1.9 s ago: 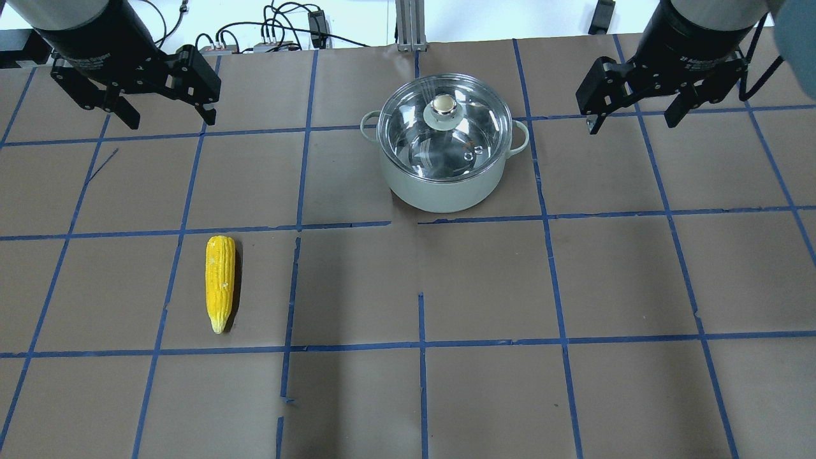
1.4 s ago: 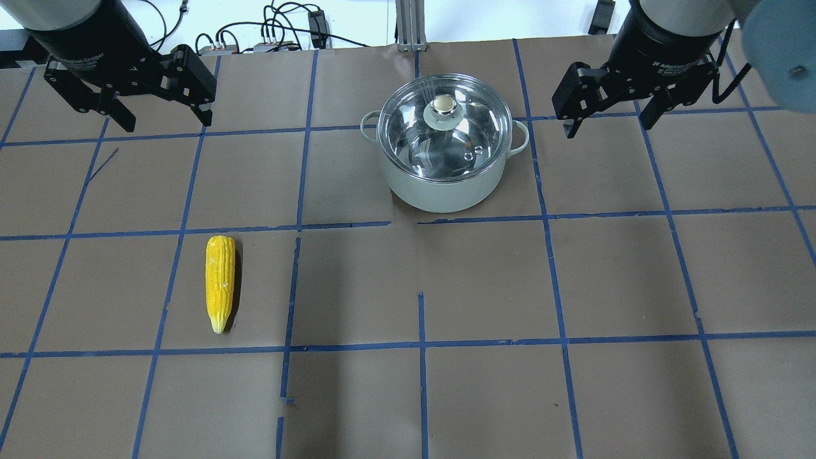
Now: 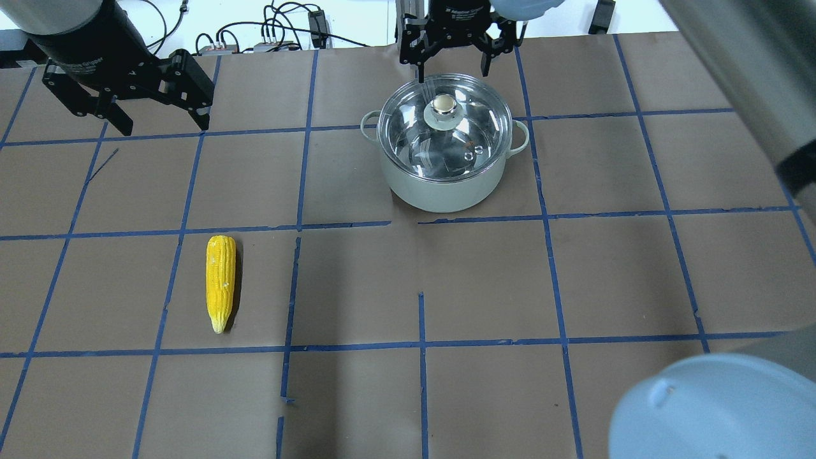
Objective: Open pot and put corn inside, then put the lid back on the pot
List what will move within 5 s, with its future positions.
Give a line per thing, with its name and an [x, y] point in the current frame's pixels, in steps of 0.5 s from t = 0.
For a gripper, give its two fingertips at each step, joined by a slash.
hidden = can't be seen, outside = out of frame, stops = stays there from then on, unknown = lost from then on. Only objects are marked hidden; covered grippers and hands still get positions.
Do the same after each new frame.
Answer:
glass pot lid: [445, 128] [445, 128] [445, 128] [445, 128] [447, 128] [449, 126] [484, 109] [574, 90] [609, 120] [614, 159] [607, 162]
robot's left gripper: [133, 130]/[204, 124] [133, 130]/[203, 124] [134, 130]/[204, 124] [135, 130]/[205, 124] [135, 129]/[205, 123] [133, 129]/[204, 124] [140, 147]/[207, 141] [149, 200]/[205, 192] [188, 245]/[235, 239] [200, 268]/[243, 262] [213, 269]/[234, 266]
robot's right gripper: [423, 80]/[481, 75] [414, 103]/[466, 97] [416, 108]/[465, 103] [418, 110]/[463, 105] [430, 110]/[457, 107] [435, 107]/[461, 104] [469, 68]/[501, 64] [561, 63]/[597, 58] [596, 89]/[632, 84] [597, 134]/[632, 130] [593, 143]/[627, 139]

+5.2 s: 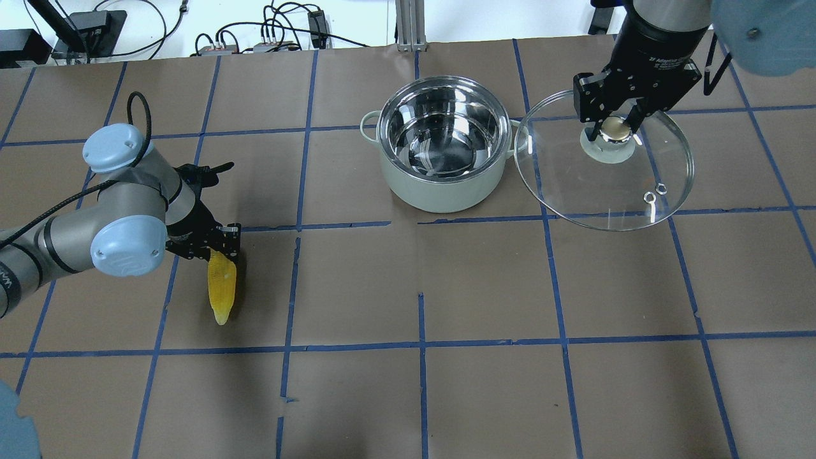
glass pot lid: [604, 159] [604, 150] [607, 144] [611, 143] [627, 140] [627, 140] [623, 141] [577, 131] [531, 121] [489, 115] [466, 117]
yellow corn cob: [222, 277] [243, 214] [305, 140] [380, 92] [427, 120] [432, 135] [428, 133] [430, 136] stops
robot's left gripper: [216, 262]/[234, 259] [238, 188]/[253, 186] [314, 94]/[329, 93] [385, 77]/[399, 77] [418, 102]/[433, 102] [423, 118]/[437, 119] [405, 112]/[441, 114] [371, 93]/[418, 92] [284, 78]/[337, 76] [175, 123]/[240, 118] [155, 136]/[224, 132]
robot's right gripper: [590, 138]/[624, 134] [591, 124]/[626, 120] [590, 121]/[625, 117] [603, 122]/[638, 118] [615, 118]/[650, 115] [614, 119]/[649, 116] [613, 120]/[647, 117] [604, 115]/[639, 112] [531, 100]/[564, 95] [472, 94]/[500, 87] [444, 93]/[471, 87]

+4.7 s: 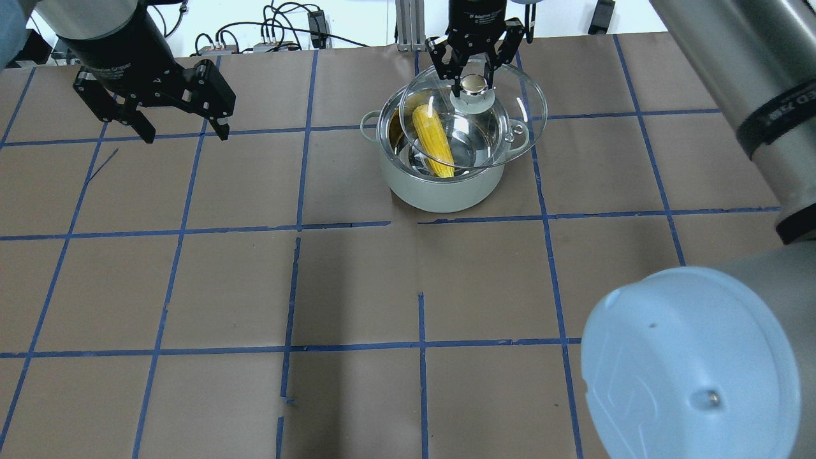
glass pot lid: [473, 115] [459, 119] [446, 124] stops
robot's right gripper: [456, 94]/[484, 88] [437, 95]/[463, 90] [431, 103]/[457, 97] [429, 106]/[454, 101] [429, 109]/[454, 104] [429, 108]/[456, 102] [418, 102]/[466, 92] [437, 83]/[488, 71] [483, 100]/[540, 88] [526, 110]/[592, 98] [542, 123]/[610, 111]

